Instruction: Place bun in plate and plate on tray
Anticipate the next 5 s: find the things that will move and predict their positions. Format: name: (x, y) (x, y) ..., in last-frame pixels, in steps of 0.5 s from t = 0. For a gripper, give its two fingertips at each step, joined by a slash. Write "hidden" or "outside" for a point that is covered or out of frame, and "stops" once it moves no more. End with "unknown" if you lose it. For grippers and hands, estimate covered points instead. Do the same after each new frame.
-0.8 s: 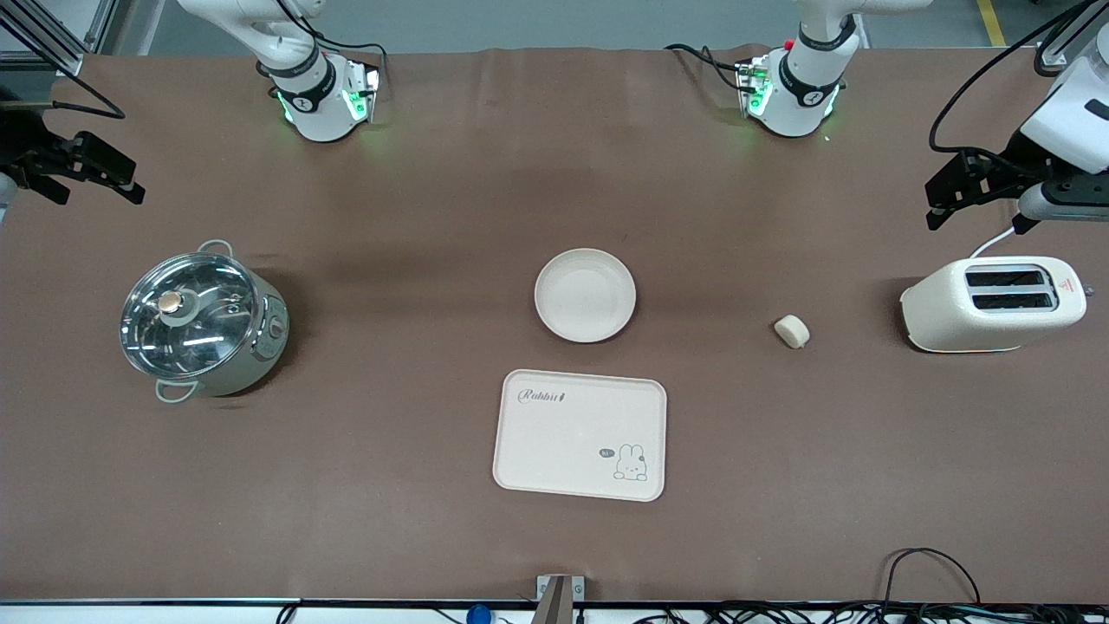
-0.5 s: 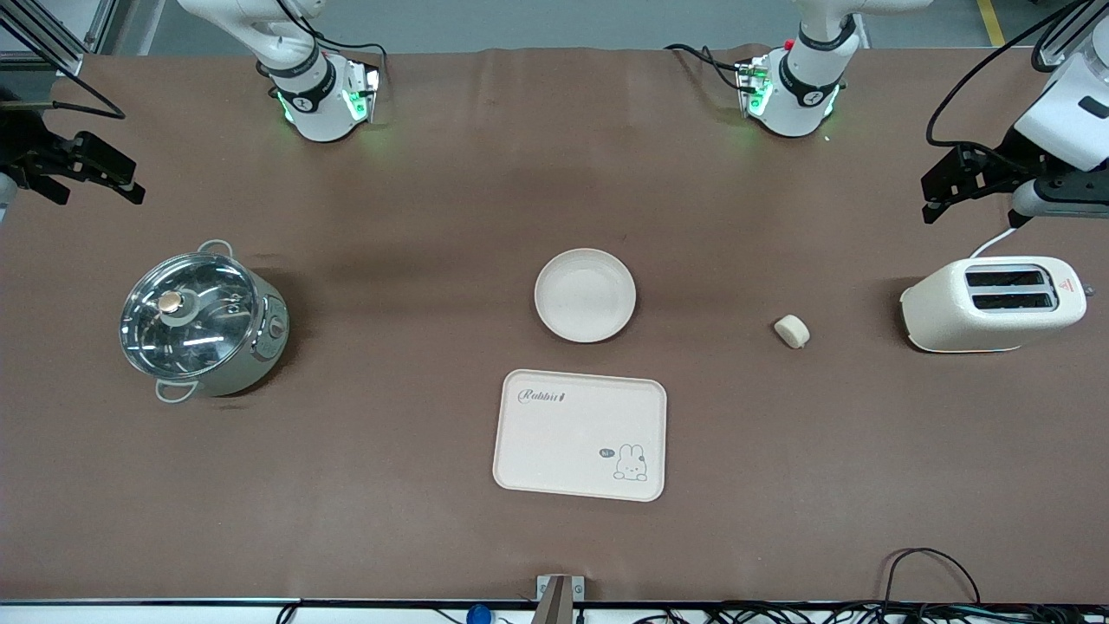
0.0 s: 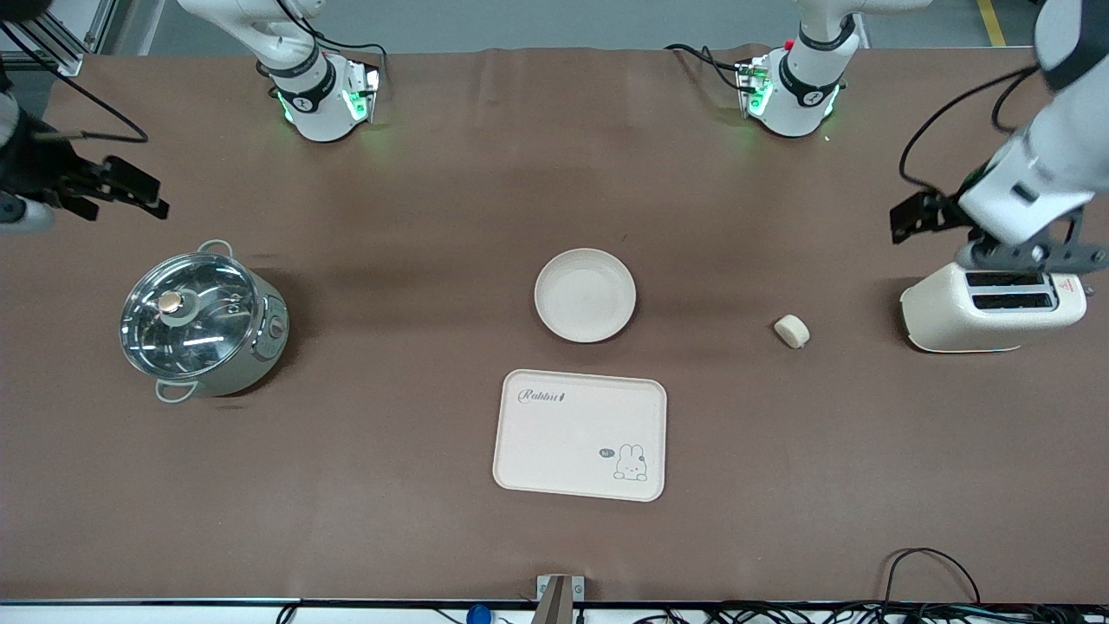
small white bun: (792, 331) (792, 331) (792, 331) (792, 331) (792, 331) (737, 321) (649, 306) (609, 311) (605, 333) (596, 385) (591, 429)
round cream plate: (584, 295) (584, 295) (584, 295) (584, 295) (584, 295) (584, 295) (584, 296) (585, 303) (585, 330) (575, 388) (569, 433)
robot's left gripper: (896, 242)/(965, 245) (839, 325)/(891, 325) (798, 343)/(841, 341) (784, 341)/(824, 336) (782, 338)/(806, 335) (775, 338)/(778, 338) (640, 307)/(643, 305) (595, 316)/(612, 307) (650, 339)/(697, 328) (856, 328)/(921, 333) (921, 249)/(997, 251)
robot's right gripper: (101, 216)/(165, 214) (202, 253)/(258, 246) (304, 281)/(351, 276) (407, 288)/(452, 290) (477, 292)/(518, 297) (512, 300)/(552, 303) (528, 306)/(547, 307) (541, 309)/(544, 309) (539, 323)/(541, 323) (516, 391)/(519, 391) (520, 431)/(523, 432)

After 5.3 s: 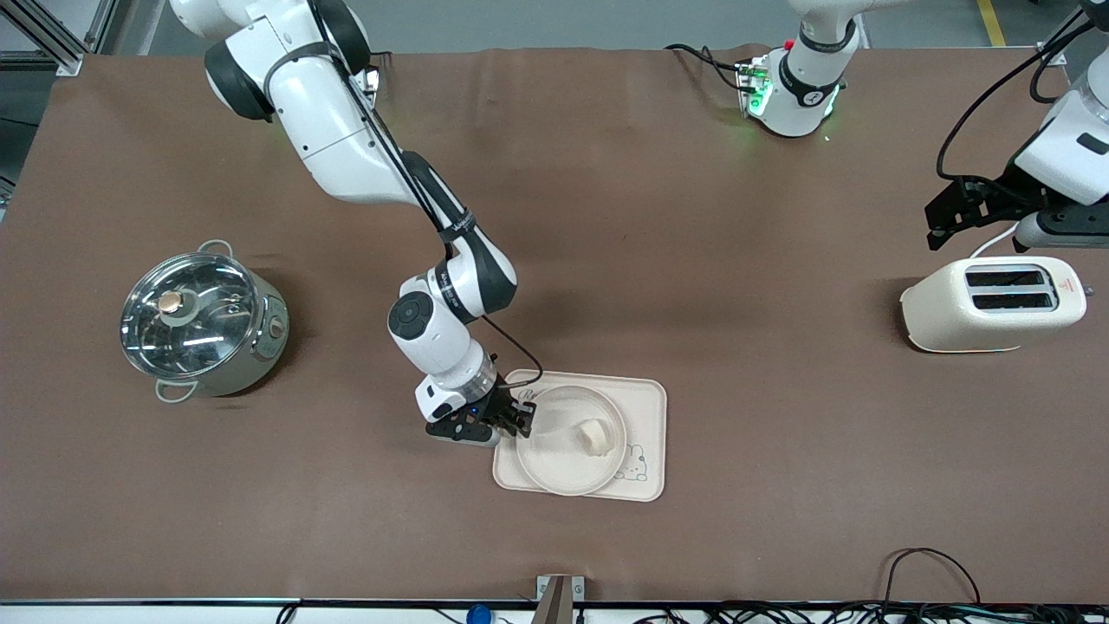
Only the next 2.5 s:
robot's left gripper: (934, 245)/(1012, 247) (943, 245)/(1021, 248) (948, 246)/(1025, 249) (957, 247)/(1034, 249) stops
robot's right gripper: (516, 434)/(528, 435) (490, 422)/(532, 427) (361, 388)/(410, 400) (186, 310)/(245, 315) (50, 236)/(120, 238) (1, 199)/(74, 202)

